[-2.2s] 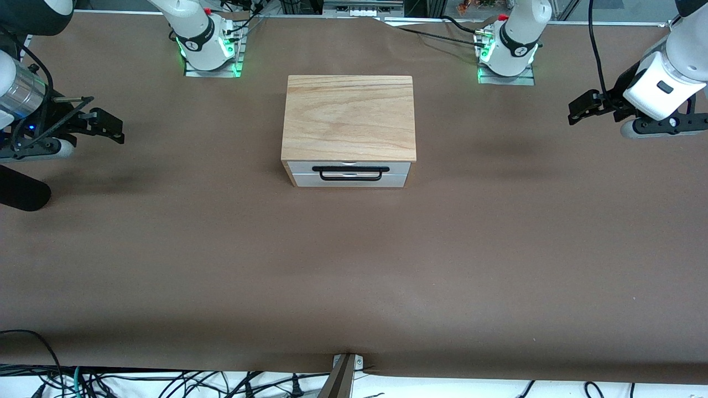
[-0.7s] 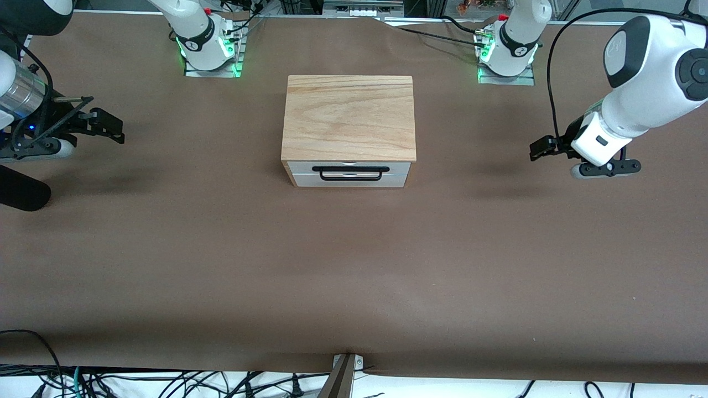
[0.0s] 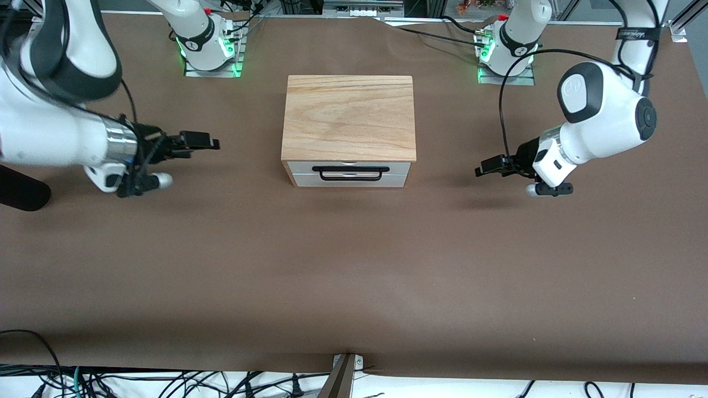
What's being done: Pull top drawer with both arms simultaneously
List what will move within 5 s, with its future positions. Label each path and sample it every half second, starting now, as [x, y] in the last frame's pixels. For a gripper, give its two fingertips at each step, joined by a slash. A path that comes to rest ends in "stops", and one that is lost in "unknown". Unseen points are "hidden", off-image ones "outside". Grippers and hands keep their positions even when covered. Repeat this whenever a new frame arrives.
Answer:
robot's left gripper: [476, 172]/[500, 173] [431, 173]/[444, 179] [403, 171]/[410, 182] [389, 169]/[392, 182] [380, 175]/[382, 185] [376, 174]/[377, 182] [371, 174]/[372, 179] [371, 175]/[371, 178] stops
robot's right gripper: [191, 154]/[217, 145] [261, 171]/[273, 161] [293, 180]/[298, 171] [316, 183]/[317, 170] [326, 182]/[327, 170] [330, 178]/[331, 171] [331, 175]/[331, 172] stops

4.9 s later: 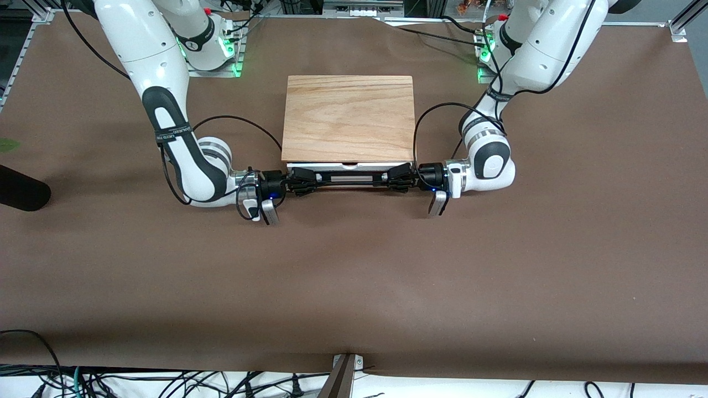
white-fronted wooden drawer with black handle: [350, 135] [350, 137] [350, 142] [350, 147] [350, 151] [350, 156] [350, 160] stops
robot's left gripper: [372, 179]/[372, 182] [373, 181]/[373, 184] [373, 187]/[373, 190] [373, 193]/[373, 196] [373, 198]/[373, 200] [374, 202]/[374, 204] [374, 206]/[374, 208] stops
robot's right gripper: [332, 180]/[332, 177] [332, 182]/[332, 179] [332, 188]/[332, 185] [332, 194]/[332, 192] [332, 199]/[332, 196] [332, 202]/[332, 200] [332, 207]/[332, 205] stops

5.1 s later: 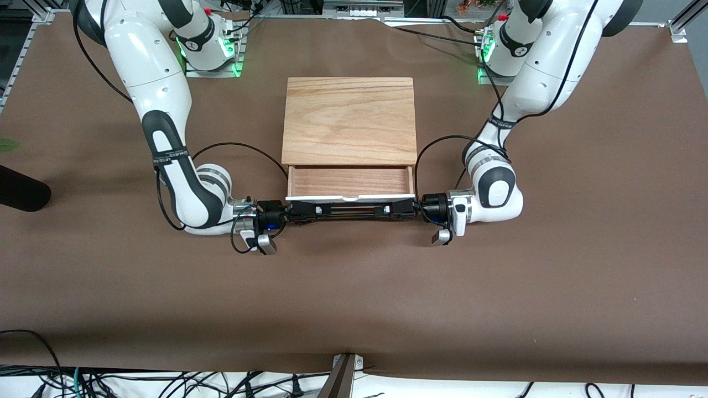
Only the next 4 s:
robot's left gripper: [374, 211]/[374, 213] [374, 211]/[374, 213] [374, 211]/[374, 213] [375, 213]/[375, 214] [393, 221]/[392, 224] [401, 218]/[402, 221] [445, 221]/[451, 228] [474, 201]/[492, 215] [513, 183]/[536, 199]
robot's right gripper: [333, 212]/[333, 210] [333, 212]/[332, 210] [333, 212]/[332, 210] [332, 213]/[332, 211] [317, 231]/[316, 226] [302, 234]/[301, 225] [259, 232]/[273, 221] [205, 219]/[235, 205] [123, 202]/[161, 191]

